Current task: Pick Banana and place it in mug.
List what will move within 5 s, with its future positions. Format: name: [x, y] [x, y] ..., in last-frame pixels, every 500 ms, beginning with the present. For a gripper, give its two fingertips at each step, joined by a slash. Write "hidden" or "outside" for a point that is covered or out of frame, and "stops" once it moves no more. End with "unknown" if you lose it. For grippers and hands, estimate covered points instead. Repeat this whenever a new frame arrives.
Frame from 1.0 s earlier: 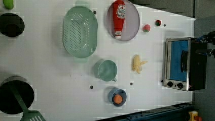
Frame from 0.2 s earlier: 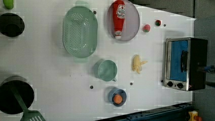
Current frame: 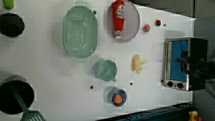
peeled toy banana: [138, 64] [138, 64] [138, 64] [137, 64] [142, 62] [166, 60] [185, 58] [172, 66] [139, 69] [125, 68] [115, 67]
black two-finger gripper: [177, 60]/[184, 72] [145, 69]/[155, 73] [136, 64]/[146, 67] [131, 68]/[136, 69] [135, 66]/[139, 67] [158, 65]/[161, 66] [176, 66]/[179, 67] [162, 72]/[165, 74] [129, 74]/[132, 76] [117, 71]/[119, 74] [108, 68]/[112, 71]

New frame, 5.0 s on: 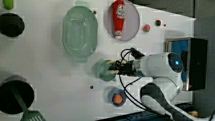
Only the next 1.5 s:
peeled toy banana: [117, 66] [104, 71] stops
black two-finger gripper: [109, 69]/[112, 71] [108, 64]/[121, 72] [129, 59]/[141, 70] [169, 53]/[178, 68]

